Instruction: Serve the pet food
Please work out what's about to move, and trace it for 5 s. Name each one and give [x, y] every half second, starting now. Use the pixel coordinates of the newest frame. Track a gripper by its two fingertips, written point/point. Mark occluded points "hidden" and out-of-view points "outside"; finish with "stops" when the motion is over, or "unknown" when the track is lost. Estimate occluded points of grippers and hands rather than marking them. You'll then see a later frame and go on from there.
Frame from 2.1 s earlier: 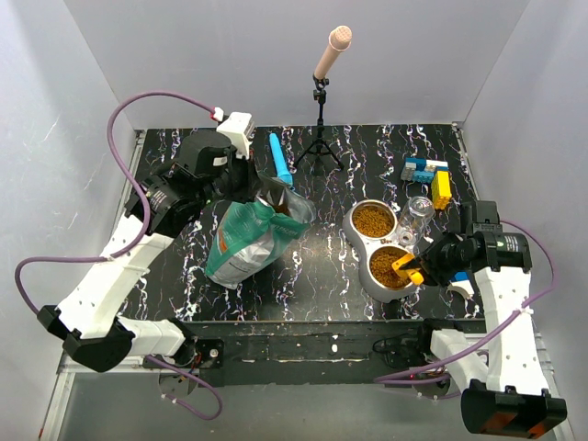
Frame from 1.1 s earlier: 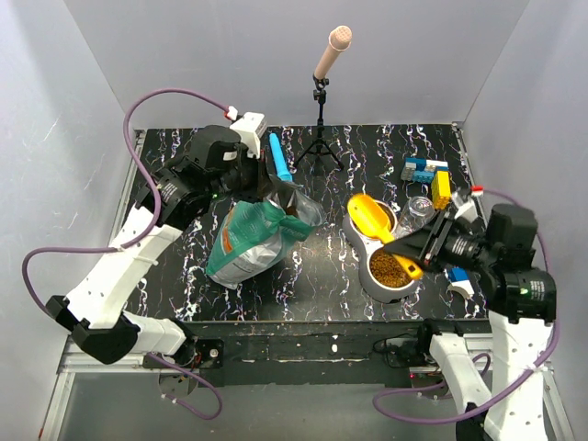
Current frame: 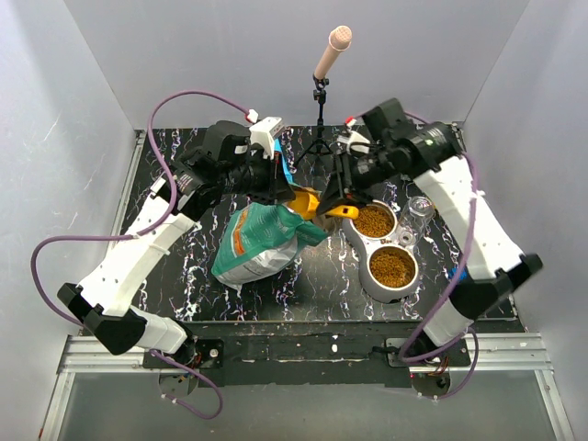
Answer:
green pet food bag: [265, 239] [266, 240] [233, 242] [233, 238] [234, 235] [235, 233] [237, 233] [240, 234] [243, 234] [245, 233] [248, 230]
yellow plastic scoop: [318, 206] [311, 218] [264, 234] [271, 230] [278, 227] [286, 224] [293, 222] [301, 221] [311, 224] [318, 225] [329, 223]
robot's left gripper: [295, 195]/[296, 196] [298, 196]/[299, 196] [276, 205]/[277, 206] [255, 189]/[257, 189] [249, 187]/[251, 188] [250, 187]/[252, 188] [256, 187]/[257, 187] [258, 186]/[260, 187] [264, 187]/[266, 188] [269, 185]/[271, 186] [266, 180]/[268, 181]
robot's right gripper: [318, 212]/[324, 215] [308, 233]/[315, 232] [254, 243]/[258, 245] [264, 220]/[266, 224] [287, 228]/[289, 230] [292, 229]/[296, 231] [302, 237]/[305, 240] [315, 232]/[316, 235] [326, 236]/[327, 239] [332, 238]/[332, 241] [343, 238]/[343, 241]

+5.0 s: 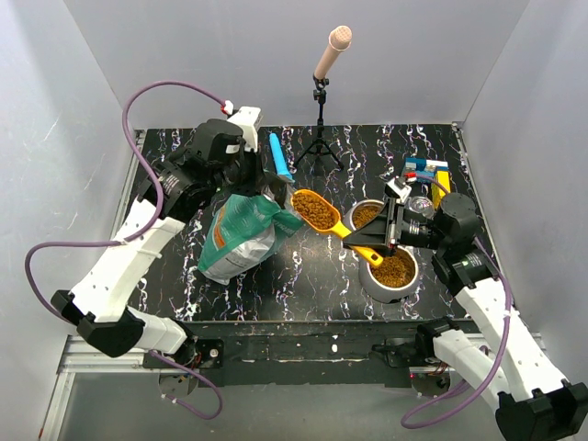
yellow plastic scoop: [330, 223] [347, 224] [364, 225] [377, 230] [381, 242] [384, 243] [385, 240] [385, 236] [382, 232] [382, 228] [380, 226]
robot's left gripper: [265, 179]/[267, 180] [258, 174]/[260, 174] [256, 174]/[258, 174] [252, 174]/[254, 174] [251, 173]/[253, 174] [251, 173]/[253, 174] [251, 173]/[253, 174] [251, 173]/[253, 174] [250, 173]/[252, 174] [245, 174]/[248, 174] [243, 174]/[246, 174]
robot's right gripper: [343, 238]/[343, 241] [358, 234]/[358, 238] [370, 231]/[370, 235] [376, 241]/[376, 246] [379, 250]/[380, 256] [381, 248]/[382, 255] [382, 241]/[384, 248] [382, 236]/[384, 243] [378, 231]/[381, 239] [376, 224]/[379, 231] [372, 217]/[376, 224]

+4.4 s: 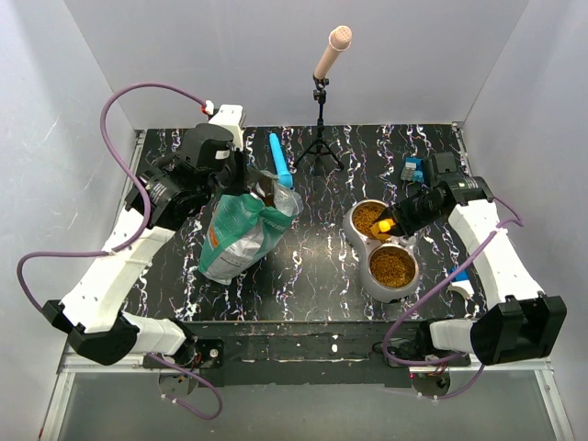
yellow plastic scoop: [382, 229] [380, 226] [379, 223] [379, 219] [379, 215] [367, 212] [335, 210] [337, 194] [351, 183] [346, 186] [339, 188]
robot's left gripper: [247, 174]/[249, 174] [244, 174]/[246, 174] [243, 173]/[245, 174] [243, 173]/[245, 174] [243, 174]/[245, 174] [238, 172]/[240, 173] [227, 170]/[229, 170] [226, 172]/[228, 172] [228, 175]/[231, 175] stops
robot's right gripper: [376, 224]/[380, 232] [373, 219]/[376, 226] [373, 218]/[376, 226] [372, 218]/[375, 225] [372, 214]/[375, 222] [374, 211]/[378, 219] [327, 230]/[331, 232] [340, 192]/[346, 195] [348, 187]/[354, 190] [347, 190]/[353, 191] [326, 187]/[351, 189]

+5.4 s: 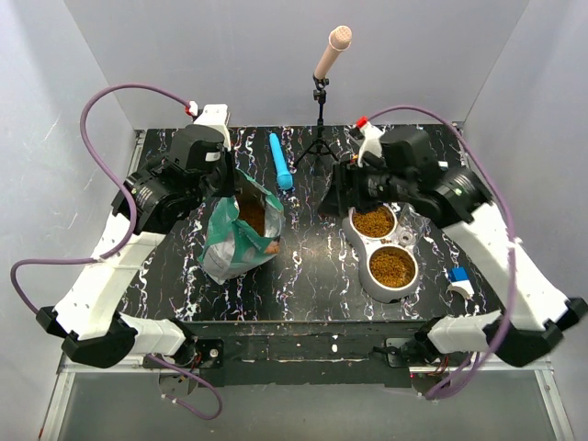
green pet food bag: [242, 228] [242, 228] [251, 230] [254, 231] [266, 235] [281, 239] [290, 240] [295, 241] [298, 242] stops
yellow plastic scoop: hidden [339, 188] [339, 188] [339, 188] [339, 188] [339, 188] [339, 188] [343, 181] [346, 177] stops
robot's left gripper: [236, 175]/[238, 175] [237, 175]/[240, 175] [246, 177]/[249, 177] [254, 178]/[256, 178] [273, 179]/[298, 188] [310, 206]/[333, 226] [298, 209]/[303, 214] [298, 228]/[300, 230] [301, 231]/[302, 233] [268, 201]/[302, 217] [246, 172]/[281, 159]
robot's right gripper: [318, 208]/[341, 201] [265, 202]/[283, 197] [277, 186]/[285, 184] [276, 187]/[287, 184] [308, 189]/[308, 189] [328, 184]/[328, 184] [319, 178]/[319, 178] [335, 210]/[347, 196] [324, 215]/[329, 195] [322, 206]/[322, 206] [326, 201]/[326, 201]

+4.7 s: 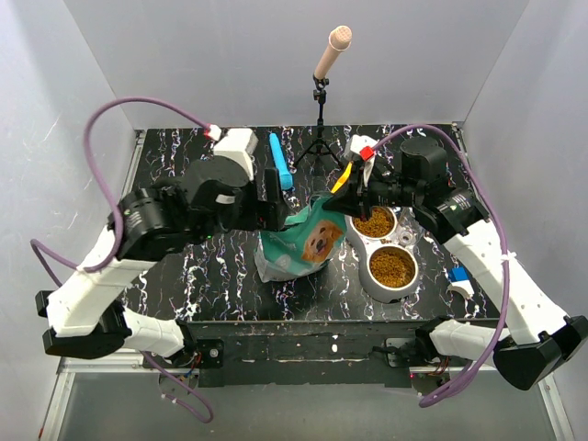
robot's left gripper: [253, 204]/[289, 208] [246, 171]/[271, 152] [238, 243]/[246, 219] [260, 222]/[272, 224] [274, 215]/[278, 221] [272, 212]/[272, 214] [263, 201]/[264, 203] [258, 207]/[259, 209] [270, 199]/[276, 214] [296, 219]/[297, 222] [294, 217]/[295, 219]
robot's right gripper: [323, 202]/[323, 202] [328, 200]/[328, 200] [336, 193]/[336, 193] [331, 191]/[331, 191] [330, 194]/[330, 194] [336, 205]/[339, 196] [319, 211]/[323, 184] [320, 192]/[320, 192] [324, 201]/[324, 201] [324, 206]/[324, 204] [318, 219]/[317, 197]

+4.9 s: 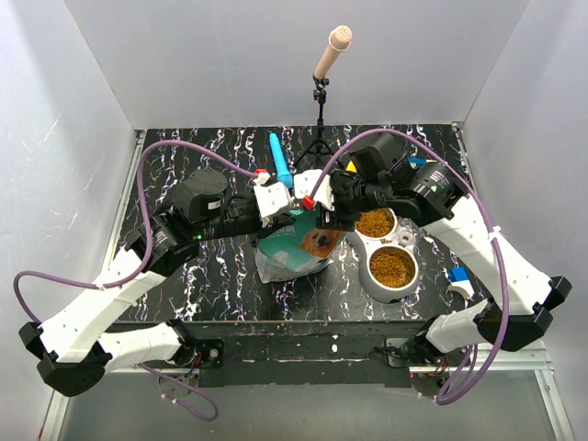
robot's left gripper: [294, 217]/[295, 219] [291, 213]/[296, 223] [298, 216]/[299, 218] [288, 221]/[289, 223] [284, 220]/[286, 222] [281, 221]/[283, 224] [275, 221]/[276, 223] [275, 222]/[277, 224] stops
robot's right gripper: [319, 223]/[318, 196] [320, 207]/[320, 207] [329, 207]/[329, 207] [326, 215]/[325, 204] [301, 212]/[301, 209] [303, 208]/[303, 208] [304, 218]/[303, 206] [289, 219]/[289, 219] [286, 225]/[285, 217] [277, 223]/[277, 223] [278, 222]/[278, 222]

